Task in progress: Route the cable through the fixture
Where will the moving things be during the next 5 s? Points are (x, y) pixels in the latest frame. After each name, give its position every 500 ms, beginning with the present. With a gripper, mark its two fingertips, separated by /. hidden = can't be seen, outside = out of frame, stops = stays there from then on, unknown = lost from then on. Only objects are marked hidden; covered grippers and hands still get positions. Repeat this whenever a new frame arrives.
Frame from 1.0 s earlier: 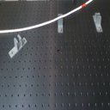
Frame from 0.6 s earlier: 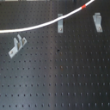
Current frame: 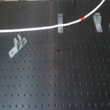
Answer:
white cable with red band: (56, 26) (57, 26) (58, 26) (61, 25) (61, 25) (60, 25) (62, 25) (61, 25) (61, 25) (59, 26) (56, 28)
robot gripper: outside outside (99, 10)/(100, 7) (96, 11)/(96, 8) (93, 14)/(94, 12) (92, 17)/(93, 14) (94, 14)/(95, 11) (96, 12)/(97, 9) (91, 13)/(92, 10) (87, 17)/(88, 14) (71, 22)/(72, 19)

